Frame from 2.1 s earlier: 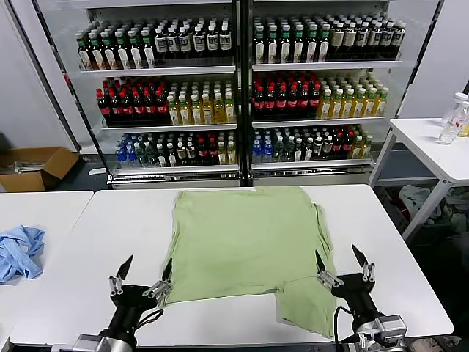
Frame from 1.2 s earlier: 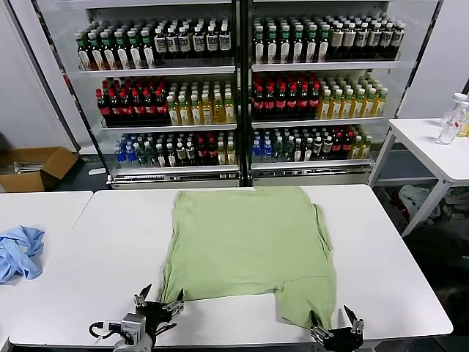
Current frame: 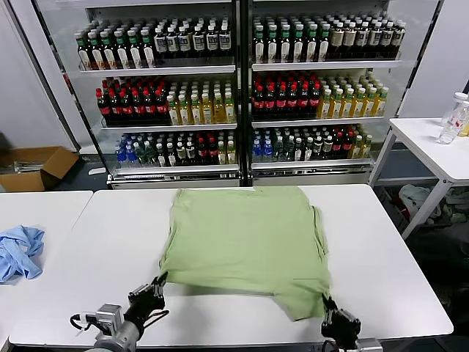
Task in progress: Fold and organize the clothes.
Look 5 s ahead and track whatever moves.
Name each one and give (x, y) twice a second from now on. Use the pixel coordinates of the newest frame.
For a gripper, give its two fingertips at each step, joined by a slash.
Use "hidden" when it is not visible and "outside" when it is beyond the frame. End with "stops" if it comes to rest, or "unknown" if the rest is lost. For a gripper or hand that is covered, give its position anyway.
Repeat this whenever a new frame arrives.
light green polo shirt: (248, 245) (246, 235) (244, 224) (244, 224) (244, 224) (244, 234) (245, 249) (245, 264) stops
robot's left gripper: (164, 269)/(166, 269) (164, 244)/(166, 244) (172, 234)/(178, 235) (161, 239)/(184, 240) (163, 248)/(178, 248) (172, 249)/(174, 249) (166, 264)/(168, 264) (146, 293)/(155, 293) (120, 269)/(149, 269) (145, 240)/(173, 240) (157, 226)/(183, 225)
robot's right gripper: (327, 282)/(325, 283) (324, 243)/(322, 244) (315, 230)/(308, 231) (328, 238)/(304, 242) (322, 252)/(300, 254) (313, 257)/(307, 258) (323, 276)/(321, 276) (334, 290)/(325, 293) (335, 249)/(307, 253) (312, 212)/(287, 215) (303, 202)/(280, 204)

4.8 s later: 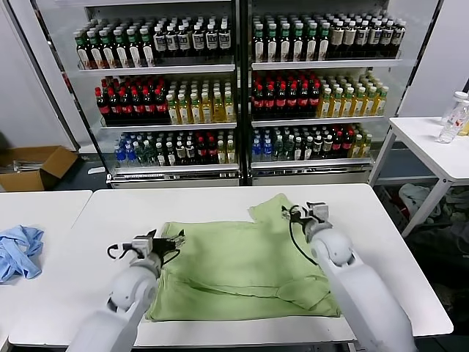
light green polo shirt: (245, 267) (245, 267) (245, 268) (245, 269) (244, 271) (243, 279) (244, 283) (245, 284) (244, 283) (214, 281) (178, 275)
robot's left gripper: (157, 229)/(183, 228) (163, 227)/(181, 227) (175, 232)/(178, 232) (172, 229)/(174, 229) (164, 230)/(165, 230) (159, 247)/(160, 247) (159, 258)/(168, 258) (150, 267)/(176, 268) (168, 275)/(178, 275) (142, 268)/(144, 268) (86, 233)/(87, 232)
robot's right gripper: (305, 203)/(282, 205) (297, 207)/(277, 207) (286, 212)/(278, 212) (282, 205)/(280, 205) (296, 203)/(294, 203) (317, 229)/(315, 229) (321, 249)/(313, 249) (332, 252)/(308, 254) (337, 248)/(307, 250) (331, 234)/(302, 238) (322, 226)/(293, 231)

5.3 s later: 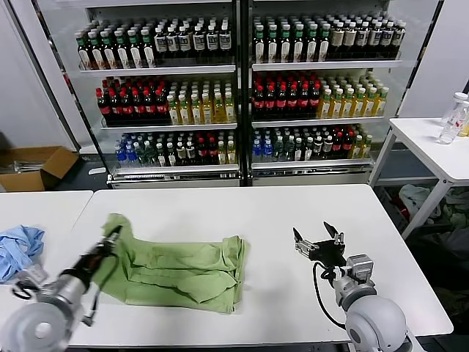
light green polo shirt: (172, 271) (193, 273) (196, 274) (196, 274) (196, 274) (199, 273) (200, 272) (179, 263) (143, 250) (164, 247) (208, 252)
robot's left gripper: (124, 227)/(125, 227) (190, 235)/(191, 234) (213, 241)/(223, 237) (159, 253)/(182, 245) (150, 265)/(174, 259) (163, 262)/(174, 258) (170, 255)/(171, 254) (129, 244)/(131, 243) (100, 210)/(101, 209) (198, 231)/(200, 230) (245, 218)/(254, 218)
robot's right gripper: (324, 225)/(294, 230) (329, 222)/(299, 227) (330, 221)/(300, 226) (324, 226)/(295, 230) (328, 228)/(298, 232) (333, 230)/(303, 234) (337, 230)/(306, 234) (341, 224)/(310, 227) (343, 222)/(311, 225) (355, 214)/(323, 218) (350, 213)/(319, 217)

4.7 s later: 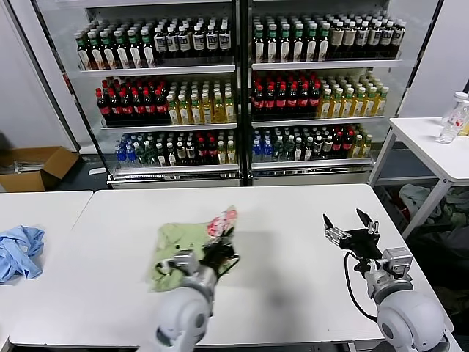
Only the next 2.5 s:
light green polo shirt: (194, 251) (218, 253) (217, 253) (217, 254) (247, 248) (265, 244)
robot's left gripper: (232, 227)/(233, 227) (230, 215)/(245, 214) (143, 226)/(172, 221) (119, 237)/(149, 230) (120, 240)/(150, 234) (120, 241)/(152, 236)
robot's right gripper: (356, 213)/(324, 217) (333, 216)/(303, 220) (282, 238)/(256, 244) (268, 250)/(254, 254) (304, 243)/(298, 245) (336, 213)/(311, 218)

